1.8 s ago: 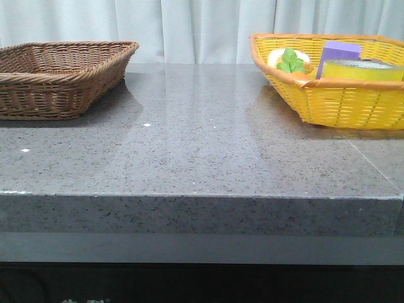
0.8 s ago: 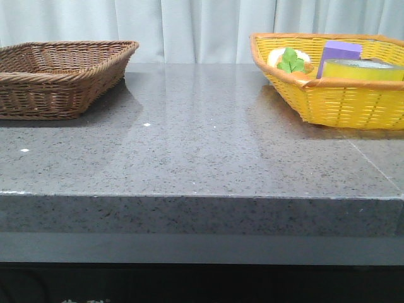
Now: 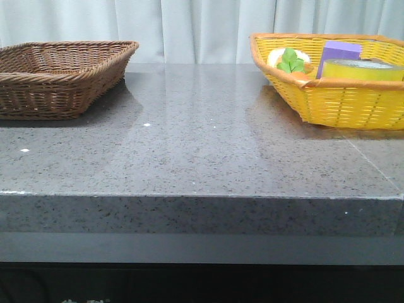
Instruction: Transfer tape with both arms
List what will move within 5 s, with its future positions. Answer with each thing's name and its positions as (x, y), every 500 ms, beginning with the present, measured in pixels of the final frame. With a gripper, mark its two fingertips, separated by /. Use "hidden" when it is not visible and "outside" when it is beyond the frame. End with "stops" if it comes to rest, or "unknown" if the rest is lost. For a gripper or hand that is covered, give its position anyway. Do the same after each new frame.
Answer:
yellow tape roll: (364, 82) (364, 82) (364, 82) (364, 82) (364, 82) (365, 77) (366, 44) (267, 1) (171, 32) (178, 96) (178, 107)
robot's right gripper: outside outside outside outside (394, 41)/outside (385, 80)/(402, 83) (391, 47)/outside outside (195, 39)/(209, 41) (202, 100)/(214, 97) (185, 42)/(206, 40)

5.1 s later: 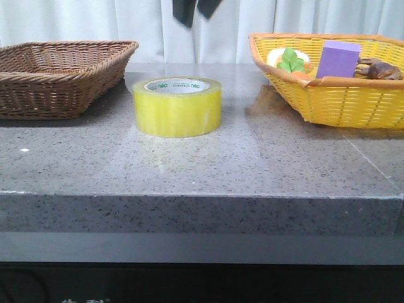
yellow tape roll: (177, 107) (177, 107) (177, 107) (177, 107) (177, 107) (180, 104) (183, 101) (177, 85) (141, 33) (76, 23) (36, 51)
robot's left gripper: outside outside outside outside outside (174, 68)/(201, 75) (197, 110)/(219, 118) (206, 88)/(216, 91) (162, 33)/(172, 35) (88, 22)/(98, 23) (55, 60)/(65, 62)
robot's right gripper: (186, 13)/(208, 12) outside outside outside stops

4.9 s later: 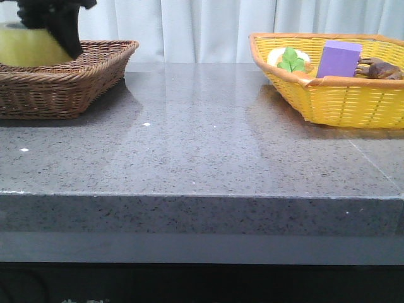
yellow tape roll: (35, 44) (40, 75) stops
robot's left gripper: (56, 48)/(66, 49) (54, 72)/(73, 75) (52, 29)/(75, 30) outside outside outside outside outside outside outside outside

